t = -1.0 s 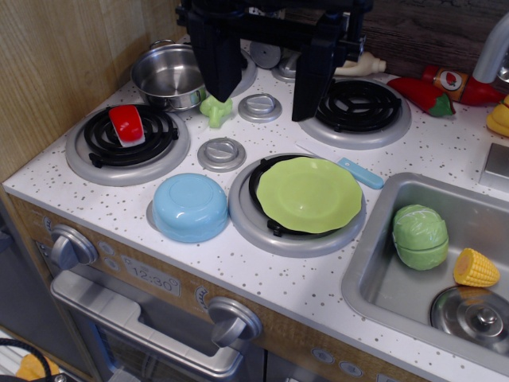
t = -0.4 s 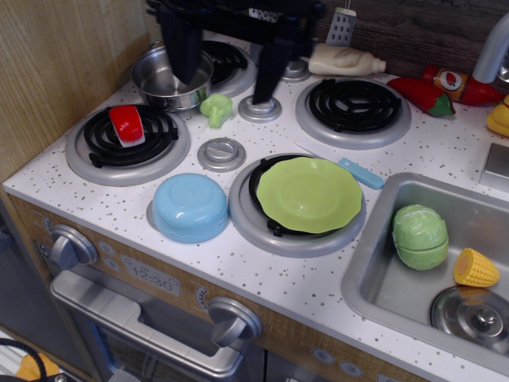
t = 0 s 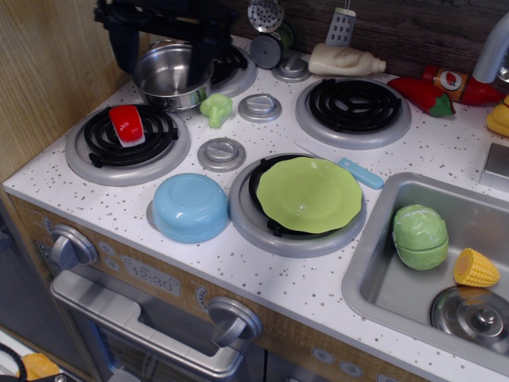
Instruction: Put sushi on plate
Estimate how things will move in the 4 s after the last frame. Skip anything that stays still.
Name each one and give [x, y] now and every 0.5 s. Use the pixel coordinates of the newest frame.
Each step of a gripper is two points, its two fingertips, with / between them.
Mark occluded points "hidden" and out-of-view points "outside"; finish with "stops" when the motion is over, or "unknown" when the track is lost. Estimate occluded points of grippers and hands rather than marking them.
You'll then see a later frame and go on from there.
red and white sushi piece: [126, 125] [126, 125] [126, 125] [126, 125] [126, 125] [123, 124] [119, 125] [136, 115] [224, 48]
black robot gripper: [128, 73]/[193, 88] [105, 96]/[162, 105] [84, 123]/[137, 129] [90, 120]/[141, 127] [99, 134]/[148, 135] [101, 137]/[143, 138] [103, 136]/[137, 138] [118, 127]/[154, 129] [200, 64]/[245, 68]

